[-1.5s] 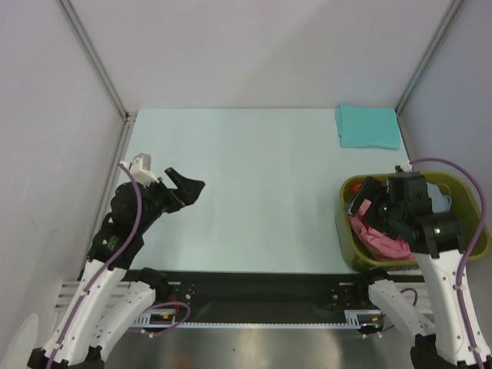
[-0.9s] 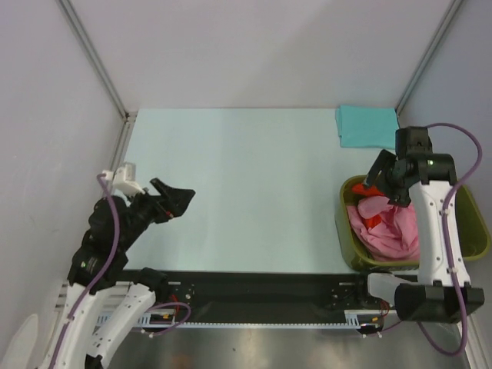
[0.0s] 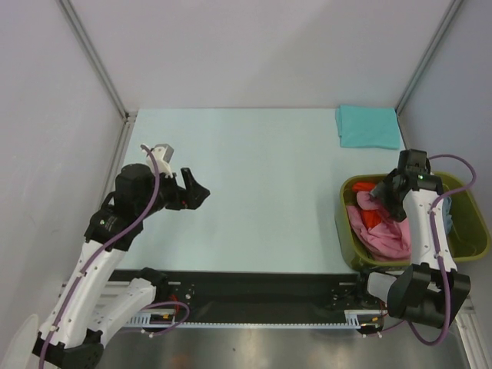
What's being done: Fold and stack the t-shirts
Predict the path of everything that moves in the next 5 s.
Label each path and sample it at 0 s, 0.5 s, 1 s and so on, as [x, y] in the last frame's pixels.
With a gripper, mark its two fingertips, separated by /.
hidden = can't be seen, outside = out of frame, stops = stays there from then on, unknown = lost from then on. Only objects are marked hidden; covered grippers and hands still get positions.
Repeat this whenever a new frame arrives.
pink t-shirt: [386, 227] [406, 196] [426, 164] [350, 109] [177, 124] [202, 209] [205, 229] [201, 229] [201, 229] [201, 227] [206, 225]
robot's left gripper: [186, 190]/[208, 191] [185, 192]/[208, 195] [182, 191]/[207, 195] [171, 197]/[194, 198] [144, 206]/[167, 204] [170, 208]/[192, 204] [229, 236]/[242, 235] [248, 255]/[260, 256] [251, 251]/[262, 251] [257, 245]/[258, 245] [237, 207]/[237, 207]
robot's right gripper: [375, 200]/[390, 215] [390, 194]/[390, 194] [461, 93]/[461, 93] outside [229, 87]/[229, 87] [269, 217]/[290, 217] [275, 245]/[294, 242] [277, 235]/[293, 236] [278, 236]/[291, 237] [280, 236]/[284, 236] [267, 191]/[267, 191]

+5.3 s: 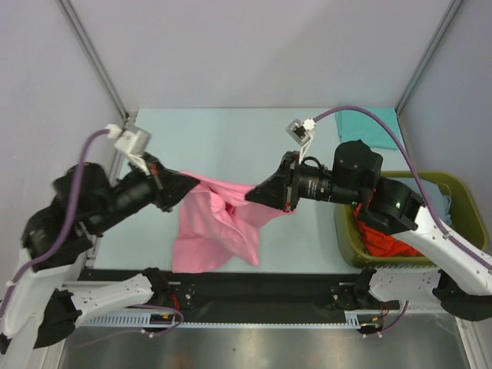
pink t-shirt: [221, 221] [235, 215] [248, 210] [254, 208] [254, 208] [253, 207] [251, 205] [248, 202] [238, 175] [234, 198] [230, 157]
robot's left gripper: [196, 176]/[196, 176] [138, 154]/[138, 154] [240, 112]/[257, 118] [212, 154]/[233, 156] [211, 216]/[222, 215] [215, 209]/[232, 206] [222, 208]/[222, 208] [198, 170]/[198, 170] [149, 135]/[149, 135] [164, 137]/[164, 137] [138, 136]/[138, 136]
robot's right gripper: [246, 196]/[246, 196] [203, 188]/[203, 188] [293, 151]/[304, 157] [295, 180]/[311, 183] [282, 214]/[298, 218] [277, 218]/[288, 221] [280, 218]/[280, 218] [285, 172]/[285, 172] [349, 135]/[349, 135] [334, 116]/[334, 116] [350, 111]/[350, 111]

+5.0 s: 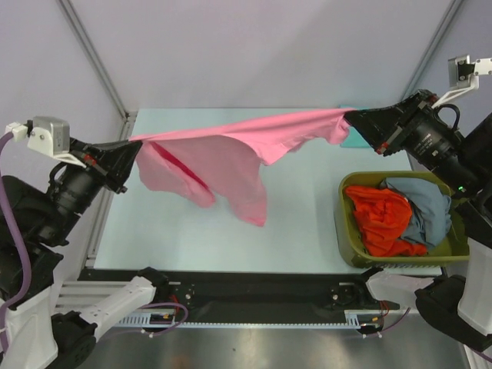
pink t-shirt: [229, 156] [239, 172] [250, 189] [255, 197] [257, 200] [257, 200] [257, 200] [258, 200] [253, 200] stops
robot's left gripper: [139, 136]/[139, 136] [140, 137]/[140, 137] [190, 134]/[190, 134] [170, 141]/[193, 139] [198, 232]/[219, 235] [210, 233]/[226, 235] [216, 237]/[223, 237] [207, 218]/[207, 218] [167, 205]/[167, 205] [150, 190]/[173, 179] [147, 224]/[158, 213]
robot's right gripper: [350, 110]/[350, 110] [374, 102]/[374, 102] [306, 95]/[306, 95] [299, 108]/[317, 113] [273, 207]/[291, 203] [276, 221]/[294, 219] [277, 221]/[295, 221] [283, 227]/[294, 228] [286, 212]/[297, 214] [284, 193]/[302, 190] [286, 208]/[304, 206]

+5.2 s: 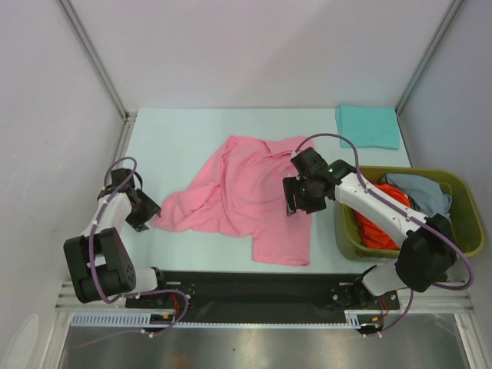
pink t-shirt: [252, 198] [252, 198] [252, 198] [252, 198] [252, 198] [252, 198] [252, 198] [252, 198] [250, 195] [245, 179] [238, 143]
robot's left gripper: [148, 227]/[158, 216] [152, 232]/[158, 225] [149, 229]/[157, 220] [152, 225]/[154, 223] [153, 222]/[153, 222] [156, 223]/[156, 223] [159, 221]/[159, 221] [160, 220]/[160, 220] [157, 214]/[157, 214] [142, 184]/[142, 184] [120, 132]/[120, 132]
robot's right gripper: [288, 214]/[306, 212] [295, 214]/[312, 213] [296, 216]/[313, 215] [297, 221]/[314, 221] [305, 259]/[315, 260] [302, 257]/[311, 262] [303, 257]/[312, 264] [307, 261]/[307, 261] [296, 233]/[296, 233] [313, 176]/[313, 176] [350, 95]/[350, 95]

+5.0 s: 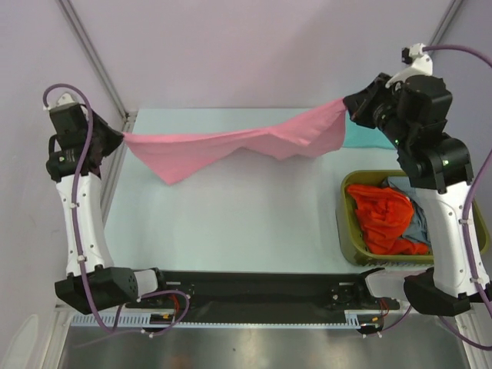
pink t-shirt: [238, 143] [238, 136] [252, 154] [242, 183] [234, 202] [232, 189] [231, 191] [231, 193] stops
orange t-shirt: [384, 220] [384, 220] [384, 220] [384, 220] [383, 218] [382, 212] stops
robot's left gripper: [121, 134]/[121, 134] [94, 90]/[94, 90] [22, 69]/[22, 69] [78, 76]/[78, 76] [144, 140]/[144, 140] [149, 133]/[149, 133] [151, 140]/[151, 140] [148, 148]/[148, 148] [150, 156]/[150, 156] [148, 160]/[148, 160] [148, 161]/[148, 161]
robot's right gripper: [348, 98]/[348, 98] [365, 64]/[365, 64] [466, 64]/[466, 64] [378, 39]/[378, 39] [301, 105]/[301, 105] [296, 100]/[296, 100] [302, 131]/[302, 131] [301, 141]/[301, 141] [304, 156]/[304, 156] [310, 150]/[310, 150] [303, 163]/[303, 163]

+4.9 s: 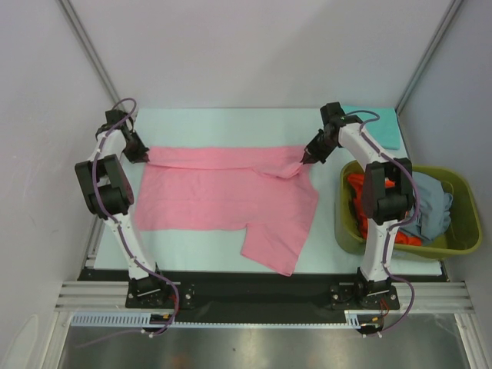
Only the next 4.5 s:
robot's left gripper: [148, 161]/[148, 161] [149, 165]/[149, 165] [148, 166]/[148, 166] [148, 168]/[148, 168] [146, 169]/[146, 169] [146, 169]/[146, 169] [146, 169]/[146, 169] [139, 172]/[148, 167] [134, 142]/[146, 133] [144, 150]/[153, 143]
robot's right gripper: [303, 163]/[303, 163] [308, 162]/[308, 162] [308, 162]/[308, 162] [310, 161]/[310, 161] [310, 162]/[310, 162] [311, 163]/[311, 163] [310, 165]/[310, 165] [309, 169]/[311, 171] [300, 142]/[312, 146] [297, 145]/[309, 150]

